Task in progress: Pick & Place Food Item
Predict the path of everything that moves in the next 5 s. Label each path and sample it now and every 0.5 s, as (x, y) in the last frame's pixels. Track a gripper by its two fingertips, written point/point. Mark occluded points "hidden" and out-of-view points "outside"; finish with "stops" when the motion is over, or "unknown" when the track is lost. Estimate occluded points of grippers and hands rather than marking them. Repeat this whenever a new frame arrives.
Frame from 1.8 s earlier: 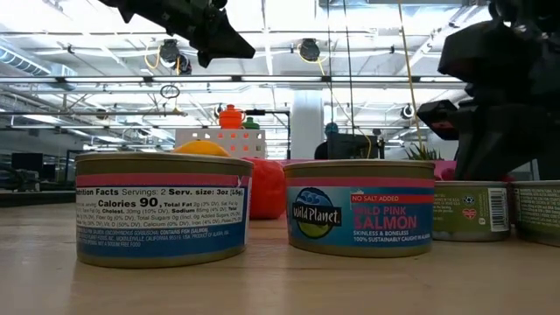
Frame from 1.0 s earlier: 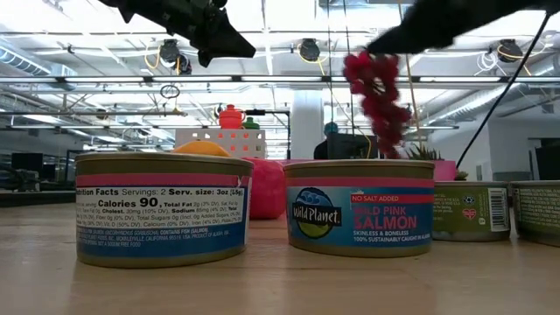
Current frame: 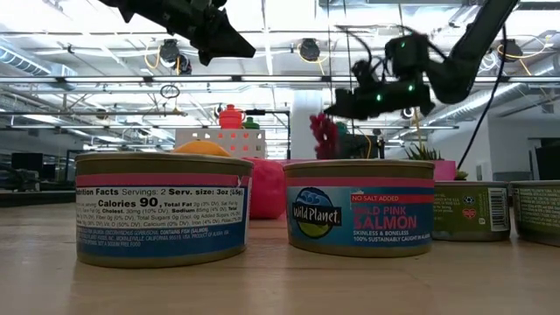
red grape bunch: (325, 143) (325, 161) hidden hidden hidden hidden hidden hidden hidden hidden hidden
red apple: (258, 188) (258, 188) (258, 188) (258, 188) (258, 188) (258, 188) (260, 187) (264, 180) (305, 75) (357, 10) (356, 4)
robot's left gripper: (255, 55)/(255, 53) (255, 55)/(255, 53) (255, 55)/(255, 53) (255, 55)/(255, 53) (259, 65)/(259, 62) (270, 69)/(271, 67) (269, 72)/(270, 69) (268, 73)/(269, 70) (267, 75)/(268, 73) (271, 68)/(271, 65) (271, 66)/(272, 63)
robot's right gripper: (325, 113)/(325, 113) (325, 132)/(325, 132) (323, 133)/(327, 132) (312, 118)/(321, 117) (297, 91)/(302, 100) (265, 112)/(263, 122) (254, 182)/(248, 176) (264, 182)/(256, 175) (300, 52)/(292, 62) outside outside

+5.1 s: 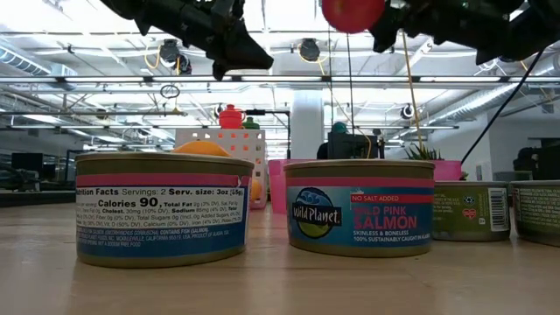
red apple: (353, 4) (339, 39) (328, 33) (316, 26) (301, 26) (275, 54) (282, 31) (276, 28) (277, 25) (291, 61) (303, 51)
robot's left gripper: (272, 65)/(273, 61) (300, 70)/(310, 56) (318, 38)/(323, 17) (317, 32)/(325, 10) (315, 38)/(323, 20) (278, 73)/(285, 63) (290, 56)/(293, 37) (288, 57)/(286, 31) (293, 50)/(290, 20) (276, 37)/(282, 13) (283, 11)/outside
robot's right gripper: outside/(344, 5) (343, 19)/(336, 38) (343, 11)/(337, 32) outside/(321, 19) (310, 5)/(310, 26) (320, 31)/(323, 48) (307, 49)/(314, 33) (276, 43)/(288, 17) (277, 41)/(290, 24) (289, 72)/(303, 71) (310, 44)/(308, 66)

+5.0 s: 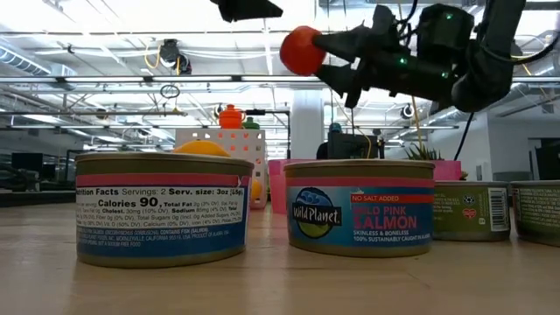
red apple: (303, 51) (304, 17) (297, 10) (285, 7) (283, 21) (262, 32) (287, 75) (298, 157) hidden hidden hidden
robot's left gripper: (283, 11)/outside (279, 14)/(281, 11) outside outside (297, 15)/(292, 17) (264, 17)/(272, 22) (290, 69)/(298, 66) (300, 148)/(309, 146) (294, 163)/(302, 161) (295, 169)/(303, 167) (291, 174)/(301, 173)
robot's right gripper: (310, 44)/(308, 66) (316, 8)/(305, 39) (309, 1)/(297, 33) outside/(287, 26) (296, 1)/(285, 34) outside/(293, 41) (329, 5)/(325, 34) (338, 17)/(335, 44) stops

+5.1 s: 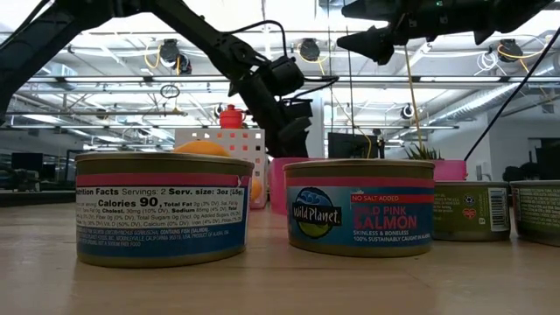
orange fruit: (200, 178) (200, 178) (200, 178) (200, 178) (200, 178) (200, 178) (202, 177) (202, 177) (221, 119) (255, 23) (256, 13)
white perforated basket: (220, 169) (213, 169) stops
robot's left gripper: (291, 175)/(302, 173) (286, 173)/(298, 172) (288, 168)/(298, 168) (291, 126)/(300, 119) (269, 42)/(261, 18) (211, 102)/(186, 68) (227, 131)/(192, 118) (225, 173)/(187, 161) (223, 171)/(197, 163) (259, 12)/outside outside
robot's right gripper: (338, 16)/(335, 44) (338, 19)/(335, 46) (338, 19)/(335, 46) (338, 24)/(336, 50) (347, 12)/(338, 45) (339, 4)/(330, 37) (337, 8)/(329, 39) (337, 9)/(329, 40) (337, 9)/(329, 40) (334, 21)/(330, 48) (332, 25)/(328, 44)

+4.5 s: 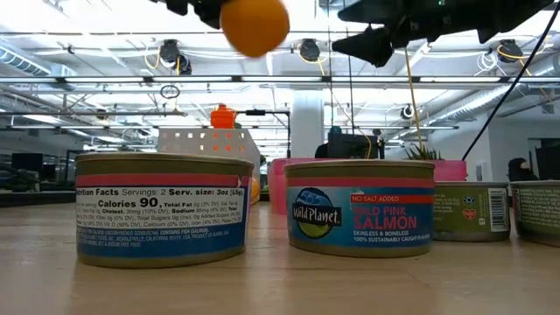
orange fruit: (255, 23) (256, 13) (257, 4) (255, 0) (258, 7) (277, 48) (304, 107) hidden hidden hidden hidden
robot's left gripper: (259, 12)/outside outside outside outside outside (247, 39)/(249, 21) (246, 59)/(250, 46) (246, 63)/(250, 51) (246, 65)/(249, 54) stops
robot's right gripper: (334, 21)/(330, 48) (332, 25)/(328, 44) (290, 4)/outside outside (250, 0)/outside (283, 52)/(297, 43) (301, 105)/(311, 108) (303, 163)/(313, 162) (320, 175)/(328, 175) (322, 187)/(331, 184) (318, 160)/(328, 159)

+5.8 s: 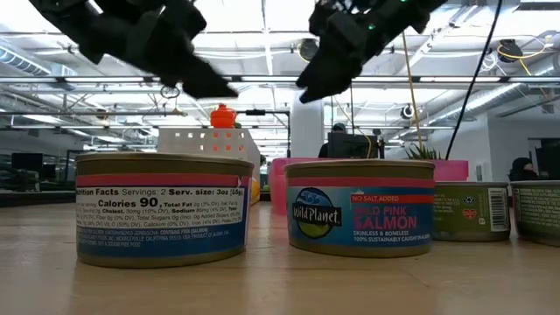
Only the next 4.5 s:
glossy yellow-orange fruit: (243, 190) (247, 190) (251, 191) (248, 191) (246, 192) (250, 192) (256, 188) (258, 189) stops
robot's left gripper: (239, 96)/(228, 84) (222, 142)/(211, 142) (220, 181)/(210, 196) (229, 157)/(223, 174) (200, 198)/(183, 205) (214, 165)/(200, 170) (214, 186)/(217, 190) (223, 193)/(226, 199) (235, 183)/(238, 183) (258, 155)/(263, 156)
robot's right gripper: (296, 89)/(301, 103) (302, 61)/(303, 78) stops

